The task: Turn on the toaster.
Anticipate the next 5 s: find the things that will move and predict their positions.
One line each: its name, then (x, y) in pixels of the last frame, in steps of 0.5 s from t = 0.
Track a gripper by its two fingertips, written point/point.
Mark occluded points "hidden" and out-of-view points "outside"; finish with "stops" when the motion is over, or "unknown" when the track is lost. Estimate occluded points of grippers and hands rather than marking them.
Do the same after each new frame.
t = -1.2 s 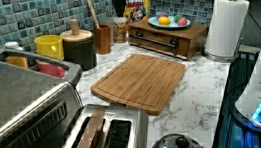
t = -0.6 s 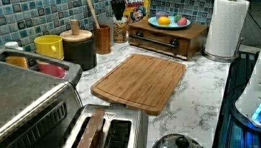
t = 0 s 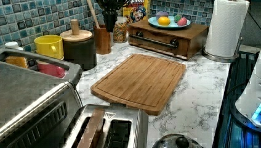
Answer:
brown toast slice: (92, 131) (92, 131) (92, 131) (92, 131) (92, 131) (92, 131) (92, 131) (92, 137) (92, 138) (91, 141) (89, 143)
black robot gripper: (109, 32)/(111, 31) (110, 43)/(112, 42) (118, 58)/(119, 56) (125, 72)/(126, 70) (125, 82)/(126, 80) (117, 88)/(118, 86) (121, 108)/(122, 105) (123, 115)/(124, 113) (121, 118)/(122, 115) (118, 122)/(119, 120) (116, 125)/(117, 122)

